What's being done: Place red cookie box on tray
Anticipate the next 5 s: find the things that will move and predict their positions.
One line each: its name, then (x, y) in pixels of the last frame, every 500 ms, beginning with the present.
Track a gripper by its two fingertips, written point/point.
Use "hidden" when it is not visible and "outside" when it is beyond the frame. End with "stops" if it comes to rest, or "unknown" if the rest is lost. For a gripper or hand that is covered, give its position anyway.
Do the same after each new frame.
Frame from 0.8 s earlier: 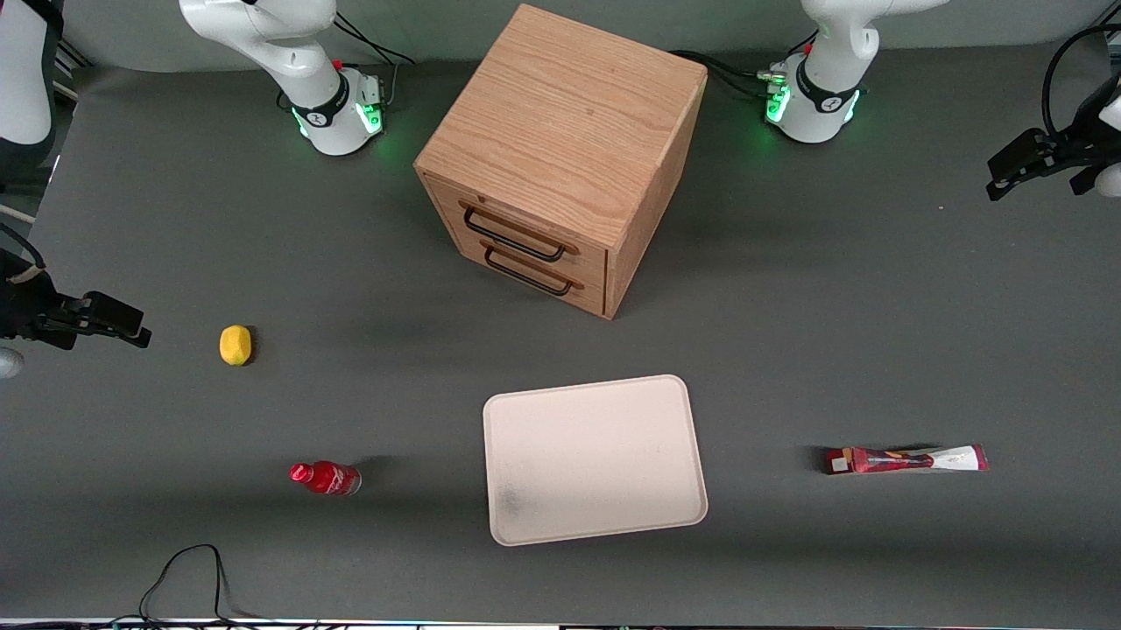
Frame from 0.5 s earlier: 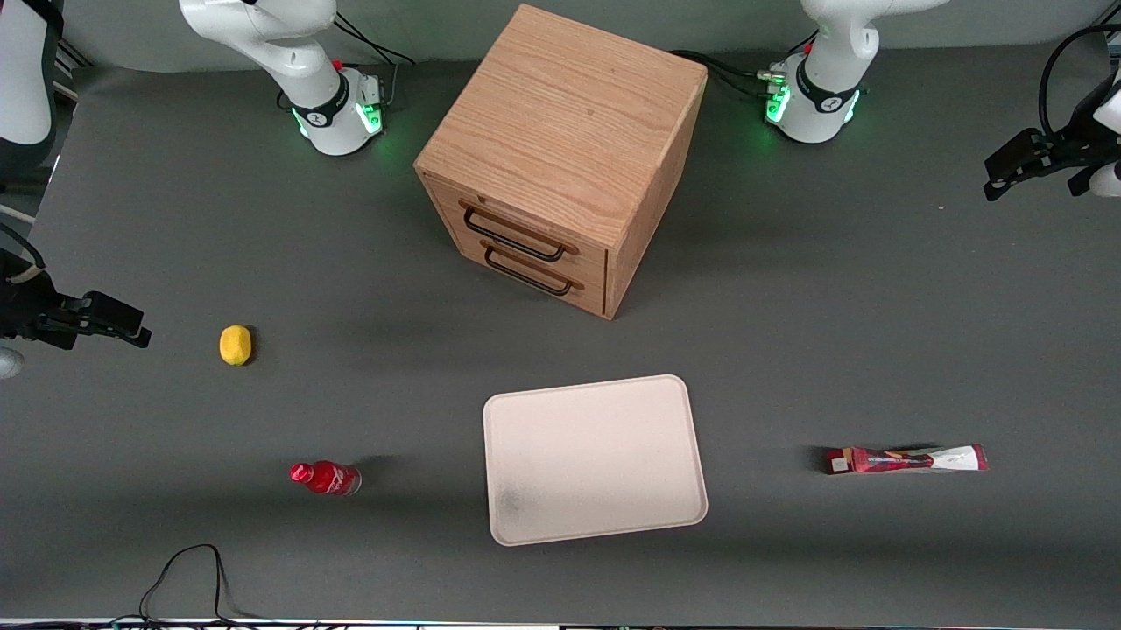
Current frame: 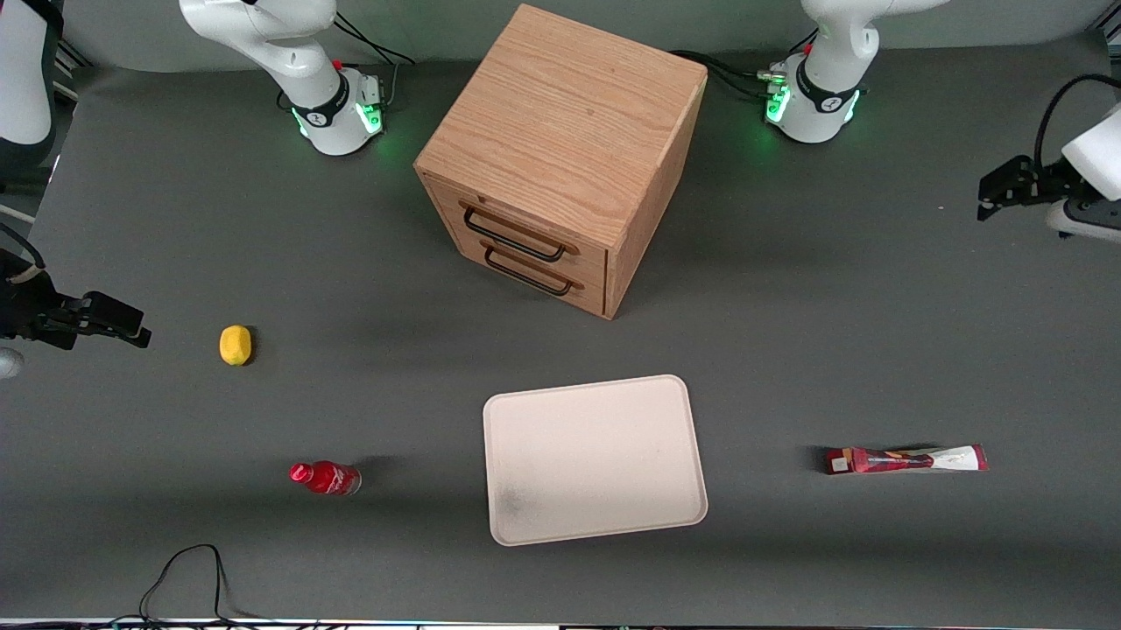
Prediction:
red cookie box: (907, 459) (907, 459) (907, 459) (907, 459) (907, 459) (908, 465) (915, 468) (874, 459) (807, 447) (740, 435) (703, 436)
gripper: (983, 218)/(1058, 236) (1015, 315)/(1059, 372) (975, 394)/(995, 452) (940, 440)/(961, 496) (910, 444)/(930, 495) (909, 460)/(917, 482) (916, 471)/(917, 473) (934, 438)/(936, 440) (883, 406)/(886, 406) (750, 416)/(752, 416) (674, 433)/(676, 433)

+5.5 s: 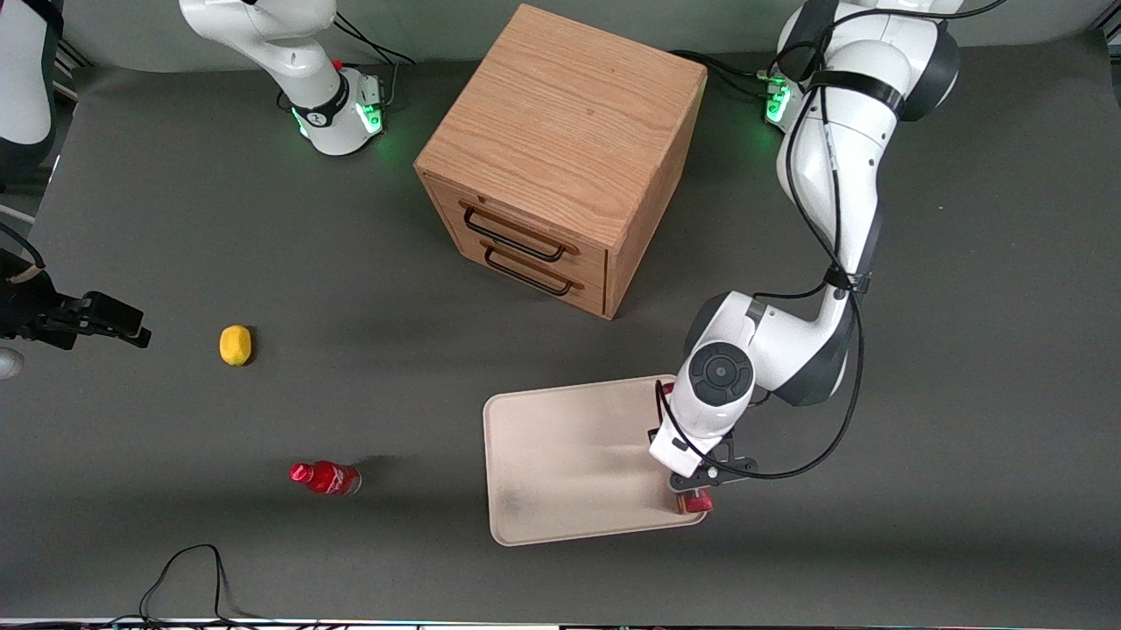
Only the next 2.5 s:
gripper: (678, 444)/(687, 442) (670, 458)/(719, 448) (799, 393)/(863, 378) (977, 274)/(1058, 264) (959, 232)/(1033, 226) unknown

